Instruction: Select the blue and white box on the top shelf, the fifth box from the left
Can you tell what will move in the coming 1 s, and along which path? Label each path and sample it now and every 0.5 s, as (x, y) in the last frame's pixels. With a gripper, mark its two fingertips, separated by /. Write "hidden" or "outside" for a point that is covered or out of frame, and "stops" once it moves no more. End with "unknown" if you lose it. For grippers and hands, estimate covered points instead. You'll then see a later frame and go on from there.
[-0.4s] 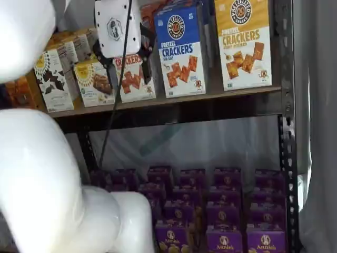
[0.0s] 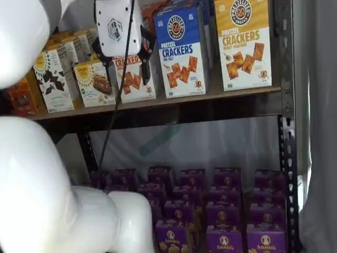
robot gripper: (112, 91)/(146, 85) (127, 68)/(161, 62) (140, 51)/(173, 45)

